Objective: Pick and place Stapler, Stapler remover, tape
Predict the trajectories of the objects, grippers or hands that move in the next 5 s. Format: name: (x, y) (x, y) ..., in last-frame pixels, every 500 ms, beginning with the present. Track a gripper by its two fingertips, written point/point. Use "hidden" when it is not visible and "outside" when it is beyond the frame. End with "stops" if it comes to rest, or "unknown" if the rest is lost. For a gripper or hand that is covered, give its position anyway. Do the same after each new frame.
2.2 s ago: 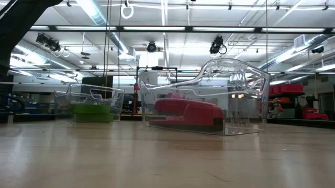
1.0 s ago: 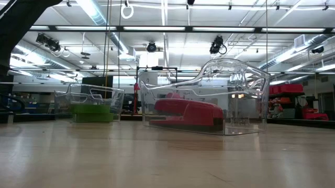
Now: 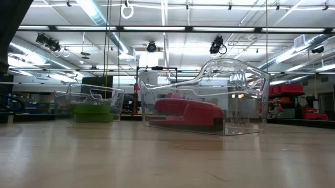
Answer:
robot's right gripper: outside outside outside outside outside outside outside outside outside outside/(313, 13) (291, 30)/(273, 36)

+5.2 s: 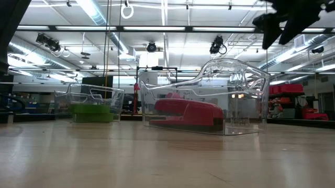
gray staple remover: (240, 121) (240, 121) (240, 121) (240, 121) (240, 121) (240, 121) (240, 121) (240, 121) (239, 120) (237, 110) (235, 79)
robot's right gripper: (281, 45)/(265, 49) (271, 86)/(259, 86) (253, 95)/(249, 95) (245, 100)/(249, 102) (240, 107)/(250, 112) (242, 116)/(253, 121) (244, 117)/(251, 120) (245, 118)/(248, 119) (246, 118)/(246, 118) (239, 108)/(240, 108) (229, 69)/(229, 69)

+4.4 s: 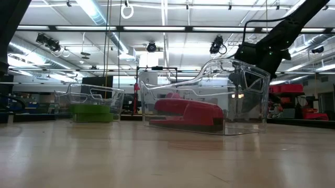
gray staple remover: (237, 116) (235, 85) (233, 53) (234, 29) (239, 17) (244, 4) (246, 0) (256, 1) hidden hidden hidden
robot's right gripper: (242, 113)/(242, 113) (231, 78)/(231, 78) (231, 37)/(231, 37) (232, 30)/(232, 30) (231, 11)/(231, 11) outside outside outside outside outside outside

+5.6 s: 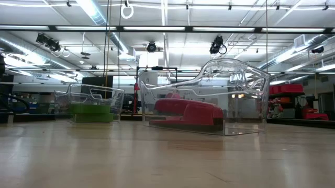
robot's right gripper: outside outside outside outside outside outside outside/(324, 31) (260, 36)/(254, 40) (219, 34)/(220, 39) (207, 63)/(215, 71) (201, 76)/(213, 84)

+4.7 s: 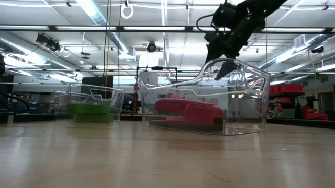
pink and white stapler: (208, 112) (208, 112) (208, 112) (208, 112) (208, 112) (208, 112) (208, 112) (208, 111) (208, 93) (208, 77) (209, 62)
robot's right gripper: (204, 70)/(215, 79) (197, 76)/(210, 82) (197, 88)/(212, 92) (198, 104)/(214, 106) (199, 110)/(213, 112) (201, 111)/(211, 112) (202, 111)/(210, 111) (202, 109)/(210, 110) (203, 94)/(210, 95) (202, 59)/(209, 63) (207, 38)/(212, 44)

